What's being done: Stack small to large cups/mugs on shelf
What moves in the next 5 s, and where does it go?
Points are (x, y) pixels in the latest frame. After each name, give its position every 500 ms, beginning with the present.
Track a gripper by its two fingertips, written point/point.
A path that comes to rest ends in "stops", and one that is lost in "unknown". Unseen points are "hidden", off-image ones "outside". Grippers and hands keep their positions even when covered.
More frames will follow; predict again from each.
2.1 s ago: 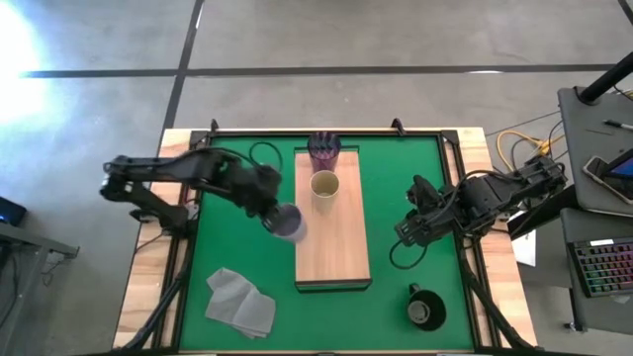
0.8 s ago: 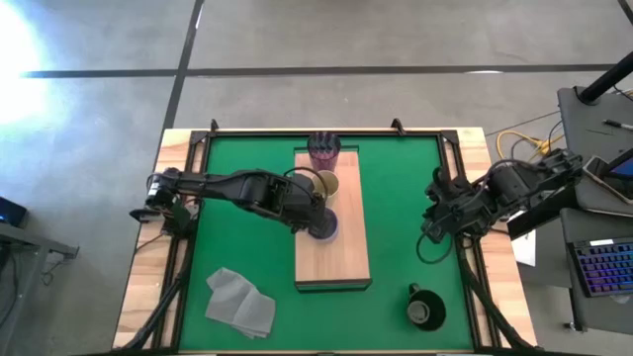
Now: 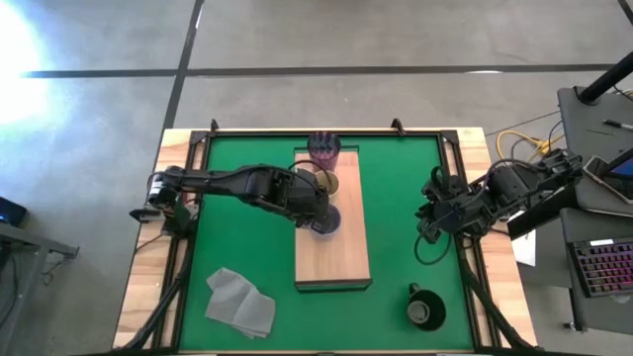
large black mug: (425, 309) (425, 309) (425, 309) (425, 309) (425, 309) (426, 308) (428, 306) (430, 304) (428, 298) (425, 293) (423, 291)
robot's left gripper: (310, 209)/(312, 210) (308, 207)/(310, 208) (305, 221)/(307, 223) (288, 212)/(290, 214) (273, 202)/(275, 204) (270, 203)/(272, 205) (270, 203)/(272, 205) (273, 206)/(275, 208) stops
robot's right gripper: (416, 215)/(419, 211) (416, 215)/(419, 211) (437, 252)/(439, 247) (459, 293)/(464, 290) (443, 307)/(449, 305) (439, 302)/(445, 300) (439, 300)/(442, 298) (441, 292)/(441, 292) (425, 281)/(425, 280) (420, 280)/(420, 276) (419, 281)/(419, 272)

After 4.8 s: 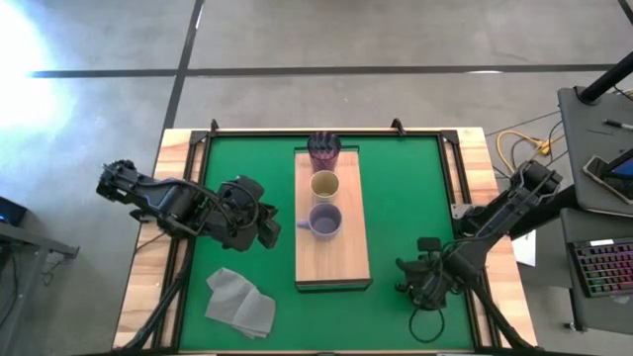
large black mug: (423, 291) (423, 291) (423, 291) (423, 291) (423, 291) (426, 293) (432, 284) (406, 267) (370, 261) (344, 261) (333, 260)
robot's right gripper: (420, 282)/(420, 273) (429, 271)/(434, 265) (444, 284)/(452, 281) (439, 289)/(447, 286) (438, 288)/(444, 286) (441, 290)/(442, 290) (456, 276)/(457, 276) (423, 259)/(424, 259) (382, 249)/(382, 248) (355, 247)/(355, 246) (344, 245)/(344, 245)

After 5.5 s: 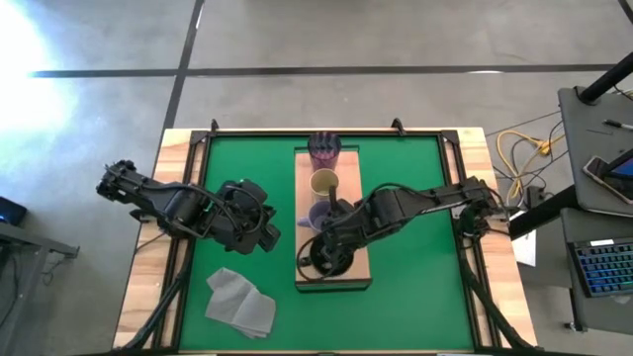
robot's left gripper: (274, 208)/(276, 210) (273, 208)/(275, 210) (273, 208)/(275, 210) (273, 208)/(275, 210) (274, 208)/(276, 210) (290, 210)/(292, 212) (312, 261)/(310, 265) (258, 241)/(256, 244) (232, 214)/(230, 216) (242, 217)/(242, 219) (249, 227)/(249, 229)
robot's right gripper: (344, 242)/(344, 242) (345, 245)/(346, 245) (343, 249)/(346, 246) (344, 254)/(348, 250) (348, 242)/(352, 239) (361, 216)/(362, 211) (367, 256)/(363, 249) (374, 226)/(370, 220) (406, 191)/(404, 186) (425, 193)/(423, 189) (412, 206)/(411, 202)

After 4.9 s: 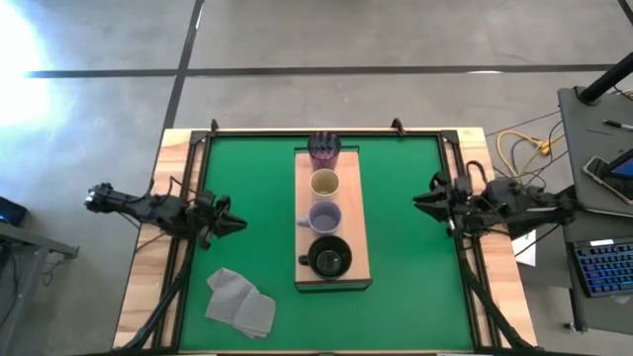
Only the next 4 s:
robot's right gripper: (416, 203)/(414, 199) (402, 213)/(401, 209) (400, 208)/(399, 204) stops

